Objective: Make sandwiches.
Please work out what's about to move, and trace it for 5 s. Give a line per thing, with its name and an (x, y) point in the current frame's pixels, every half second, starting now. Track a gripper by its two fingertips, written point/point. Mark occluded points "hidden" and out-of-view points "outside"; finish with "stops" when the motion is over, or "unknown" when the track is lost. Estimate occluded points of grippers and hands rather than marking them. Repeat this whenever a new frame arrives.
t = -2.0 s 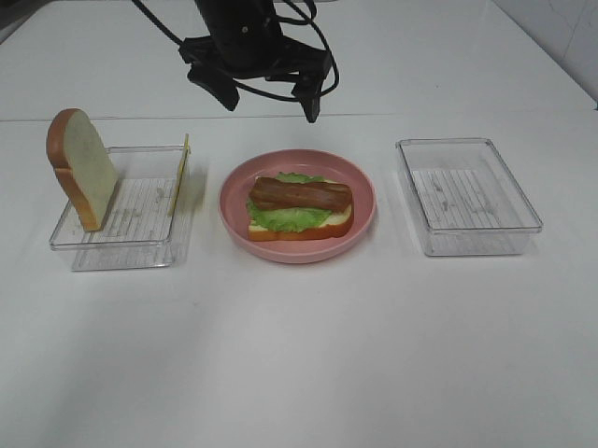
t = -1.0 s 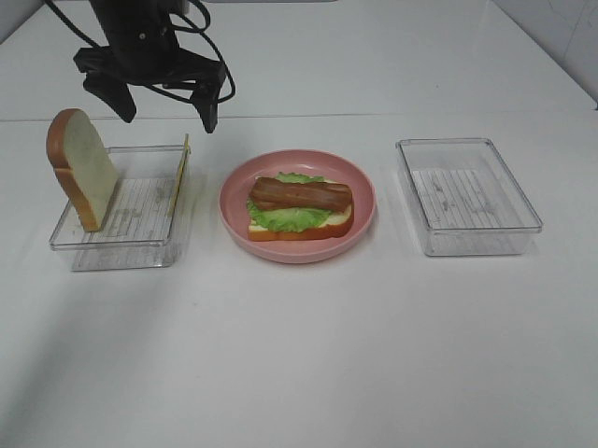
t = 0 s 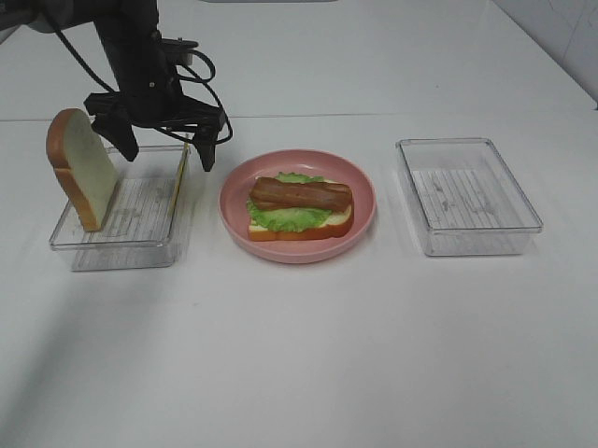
yellow cheese slice: (178, 175) (178, 175) (175, 175) (194, 158) (236, 122) (290, 124) (354, 149) (336, 182) (324, 180) (318, 184) (306, 190)
black robot gripper: (132, 161)/(207, 171) (147, 167)/(198, 174) (174, 171)/(182, 174) (194, 154)/(201, 156) (236, 119)/(242, 117) (290, 121)/(297, 116) (352, 146)/(360, 139) (338, 178)/(345, 171) (324, 177)/(331, 171) (309, 181)/(316, 175) (281, 181)/(304, 176)

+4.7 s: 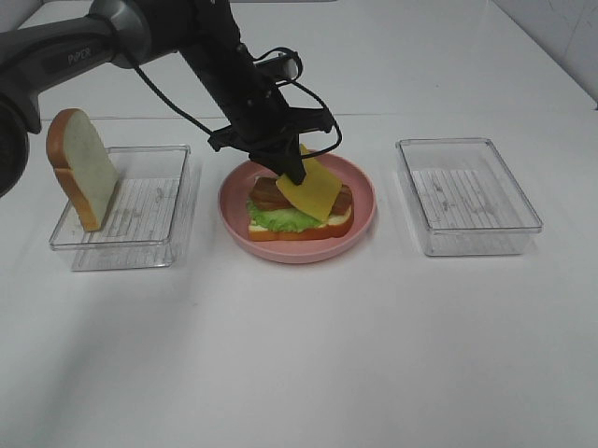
white bread slice: (82, 169) (82, 169) (82, 169) (82, 169) (82, 169) (82, 169) (82, 167) (77, 151) (81, 129) (145, 76) (260, 104)
black robot gripper: (297, 184)/(304, 178) (267, 178)/(305, 175) (192, 108)/(257, 113) (118, 41)/(207, 55) (90, 84)/(176, 94) (63, 126)/(144, 133) (41, 162)/(114, 165) (51, 148)/(96, 151) (66, 127)/(87, 129) (129, 79)/(149, 73) (244, 110)/(262, 104)

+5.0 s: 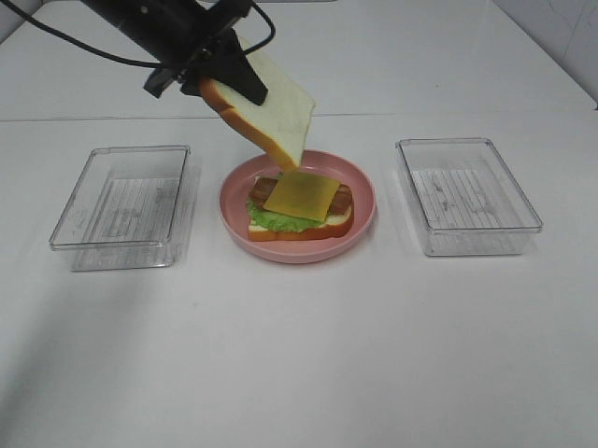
white bread slice: (260, 104) (290, 133) (300, 150) (299, 160) (299, 171) (287, 180) (283, 188) stops
black robot gripper: (244, 110)/(262, 104) (277, 138)/(294, 131) (288, 154)/(305, 146) (288, 163)/(306, 155) (289, 172)/(306, 164) (243, 190)/(308, 163) (192, 173)/(260, 163) (143, 144)/(217, 148) outside outside outside

